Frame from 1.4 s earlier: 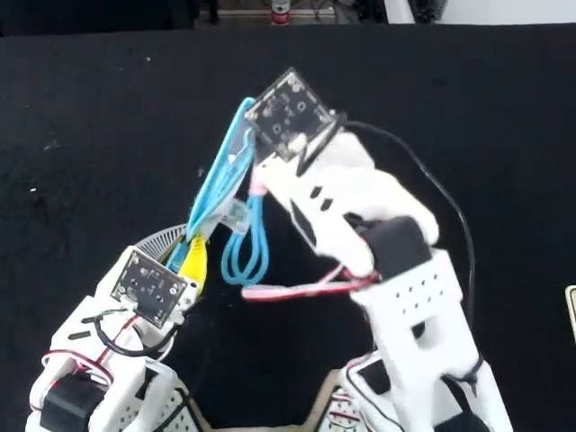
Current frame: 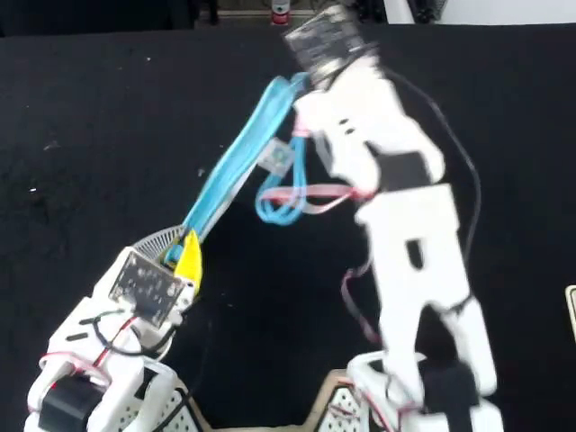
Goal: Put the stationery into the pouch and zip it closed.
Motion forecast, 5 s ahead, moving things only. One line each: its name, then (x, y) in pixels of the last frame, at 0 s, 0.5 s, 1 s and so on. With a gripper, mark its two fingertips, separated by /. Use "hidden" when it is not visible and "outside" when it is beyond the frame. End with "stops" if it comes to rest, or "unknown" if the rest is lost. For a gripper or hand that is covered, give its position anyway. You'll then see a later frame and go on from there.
translucent blue zipper pouch: (238, 166) (279, 197) (310, 215) (324, 219) stops
left gripper: (187, 225)/(193, 229) (190, 226)/(204, 233) (156, 225)/(178, 230) (134, 233)/(155, 236) (135, 248)/(152, 250) (137, 264)/(149, 265) (123, 267)/(135, 266) (117, 268)/(130, 266) stops
right gripper: (301, 86)/(310, 80) (292, 106)/(303, 100) (294, 113)/(317, 104) (320, 140)/(347, 132) (338, 198)/(359, 192) (356, 255)/(372, 252) (379, 261)/(392, 260) (389, 264)/(401, 264) stops

